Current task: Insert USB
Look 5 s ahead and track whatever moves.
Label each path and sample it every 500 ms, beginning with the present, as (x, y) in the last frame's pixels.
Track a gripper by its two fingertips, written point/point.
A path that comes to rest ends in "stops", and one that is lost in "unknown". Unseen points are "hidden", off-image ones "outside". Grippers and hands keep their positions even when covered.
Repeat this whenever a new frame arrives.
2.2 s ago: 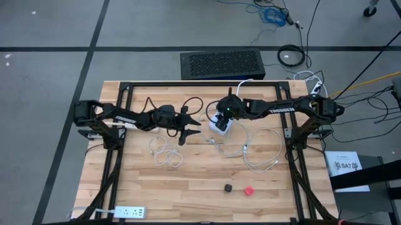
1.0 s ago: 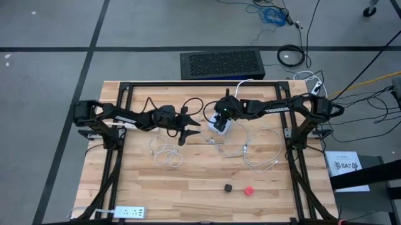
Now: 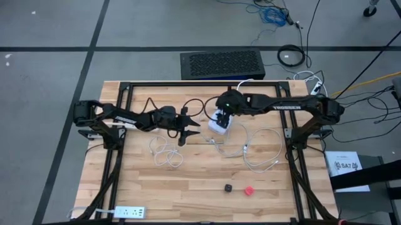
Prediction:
white USB cable: (223, 136) (223, 136) (223, 136) (223, 136) (222, 137) (220, 139) (215, 145) (212, 149) stops
robot's left gripper: (200, 125)/(200, 132) (200, 125)/(199, 132) (198, 125)/(198, 132) (192, 117)/(194, 123) (200, 119)/(201, 125) (191, 135)/(191, 139) (187, 147)/(187, 148) (191, 146)/(190, 147) (191, 147)/(191, 147) (198, 141)/(198, 141) (181, 141)/(181, 141)
robot's right gripper: (216, 114)/(221, 104) (220, 140)/(222, 130) (234, 137)/(235, 132) (230, 144)/(230, 144) (228, 144)/(228, 144) (231, 142)/(231, 142) (223, 109)/(223, 109) (220, 110)/(220, 110) (221, 113)/(221, 113) (210, 113)/(210, 111) (196, 128)/(195, 125)

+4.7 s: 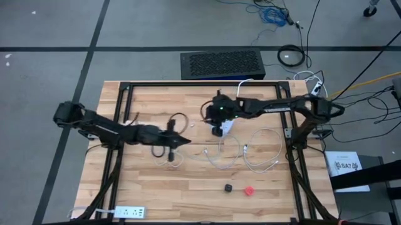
white USB cable: (212, 149) (212, 149) (211, 149) (211, 145) (210, 141) (211, 140) (213, 139) stops
robot's left gripper: (191, 142)/(191, 142) (179, 141)/(179, 141) stops
robot's right gripper: (204, 122)/(205, 119) (192, 129)/(191, 123) (190, 130)/(189, 126) (189, 124)/(189, 124) (202, 111)/(202, 111) (217, 107)/(217, 107) stops

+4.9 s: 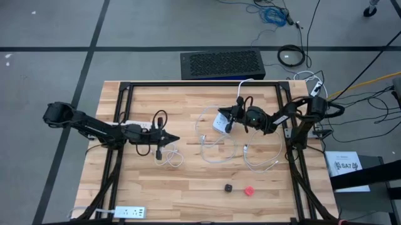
white USB cable: (215, 139) (215, 139) (217, 139) (217, 140) (217, 141) (215, 145) (213, 148) (211, 148) (210, 147) stops
robot's left gripper: (180, 139)/(180, 139) (180, 138)/(180, 139) (180, 137)/(180, 137) (180, 136)/(180, 136) (179, 127)/(179, 127) (188, 124)/(188, 125) (198, 122)/(199, 128) (201, 124)/(201, 125) (201, 123)/(201, 123) stops
robot's right gripper: (218, 109)/(218, 109) (217, 109)/(217, 109) (222, 109)/(222, 109) (218, 110)/(218, 110) (214, 113)/(214, 113) (199, 122)/(199, 122) (198, 123)/(198, 123) (198, 124)/(198, 124) (202, 119)/(203, 117) (202, 123)/(203, 117) (199, 125)/(201, 120)

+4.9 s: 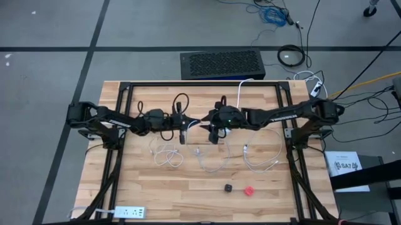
white USB cable: (209, 146) (209, 146) (209, 146) (215, 146) (223, 144) (224, 144) stops
robot's left gripper: (200, 121)/(200, 121) (200, 121)/(200, 122) (200, 121)/(200, 122) (211, 119)/(211, 119) (221, 116)/(221, 117) (226, 116)/(226, 116) (226, 114)/(226, 114) (225, 114)/(225, 114) (227, 115)/(228, 120) (226, 112)/(226, 114) (225, 108)/(225, 108)
robot's right gripper: (200, 125)/(201, 120) (199, 123)/(199, 122) (200, 123)/(200, 123) (212, 117)/(212, 117) (222, 112)/(222, 112) (226, 110)/(226, 110) (226, 108)/(226, 108) (226, 107)/(226, 107) (230, 102)/(230, 102) (227, 109)/(227, 108) (227, 112)/(229, 108)

